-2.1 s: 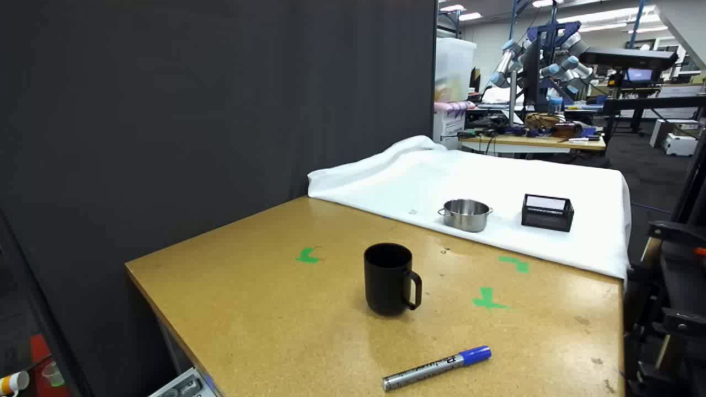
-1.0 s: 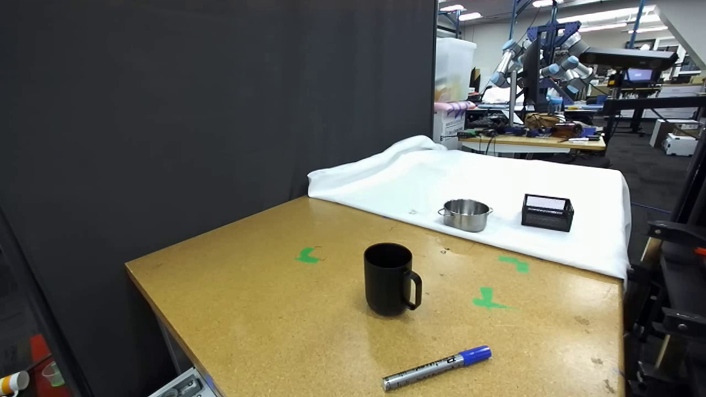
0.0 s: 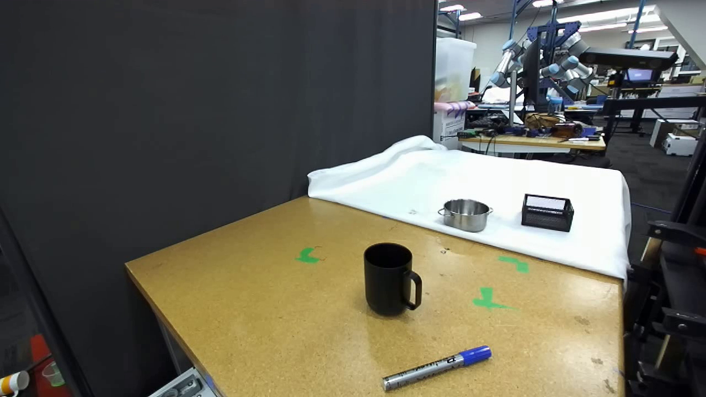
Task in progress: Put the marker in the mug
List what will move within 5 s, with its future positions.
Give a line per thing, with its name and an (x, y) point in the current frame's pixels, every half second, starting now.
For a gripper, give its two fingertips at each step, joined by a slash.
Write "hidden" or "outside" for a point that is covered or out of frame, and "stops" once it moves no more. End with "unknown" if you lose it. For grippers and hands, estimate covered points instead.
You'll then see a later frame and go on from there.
gripper: outside outside outside (601, 48)/(565, 27) (594, 107)/(542, 99) (593, 143)/(542, 141) (570, 158)/(542, 157) (571, 159)/(543, 159) (555, 193)/(540, 205) (562, 254)/(583, 290) (509, 248)/(543, 285)

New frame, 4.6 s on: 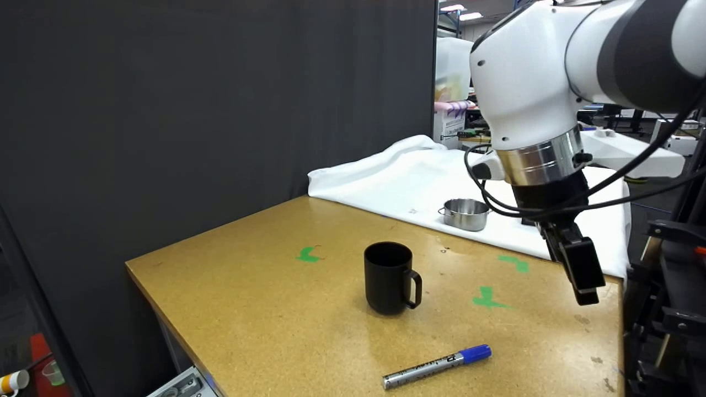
gripper: (557, 260)/(584, 299) (503, 247)/(538, 283) (501, 248)/(538, 284) (490, 261)/(540, 293) (478, 280)/(532, 302) (457, 292)/(506, 302) (457, 292)/(506, 302) (450, 283)/(501, 295) (472, 289)/(528, 312) (466, 282)/(520, 310) (474, 295)/(527, 329)

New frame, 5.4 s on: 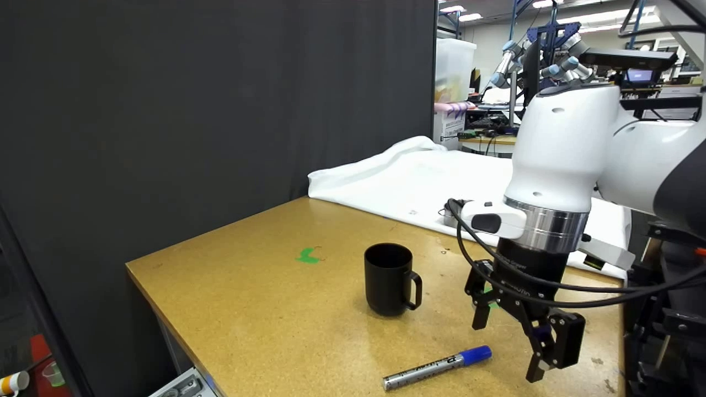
marker with blue cap: (437, 368) (437, 368) (437, 368) (437, 368) (433, 360) (426, 332) (438, 301) (427, 218) (436, 176) (426, 216) (409, 229)
gripper: (478, 329)/(530, 375) (434, 318)/(470, 368) (437, 325)/(472, 379) (445, 328)/(474, 368) (452, 345)/(463, 360) (443, 324)/(450, 333) (459, 291)/(467, 300) (452, 212)/(459, 220) (460, 154)/(465, 163) (445, 201)/(449, 210) (425, 216)/(429, 225)

